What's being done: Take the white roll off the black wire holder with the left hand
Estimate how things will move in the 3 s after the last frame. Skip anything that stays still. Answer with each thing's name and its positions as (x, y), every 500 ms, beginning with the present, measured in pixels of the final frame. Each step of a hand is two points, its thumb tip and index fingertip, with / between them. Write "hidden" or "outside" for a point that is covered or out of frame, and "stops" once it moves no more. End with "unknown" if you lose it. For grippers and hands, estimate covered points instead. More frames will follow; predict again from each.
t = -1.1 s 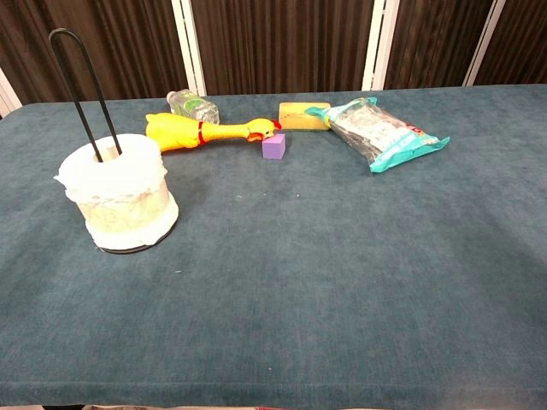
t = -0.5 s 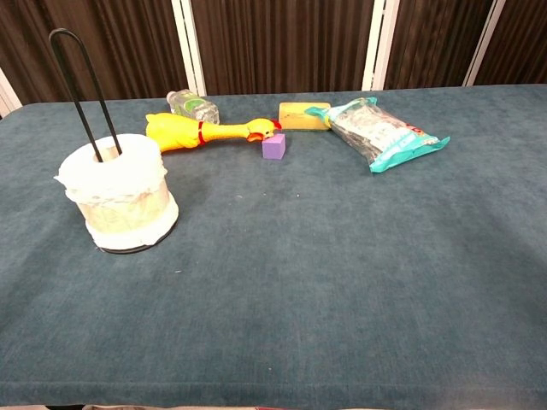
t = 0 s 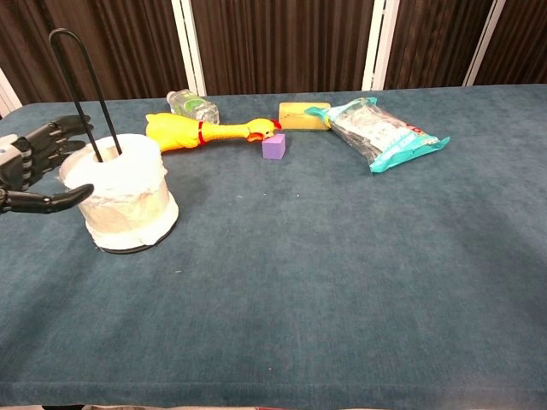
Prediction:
white paper roll: (120, 191) (121, 190) (99, 140) hidden hidden (10, 132) (27, 191)
left robot hand: (92, 188)/(89, 118) (112, 186)/(107, 133) (88, 128)/(81, 84) outside outside outside (18, 189)/(5, 118)

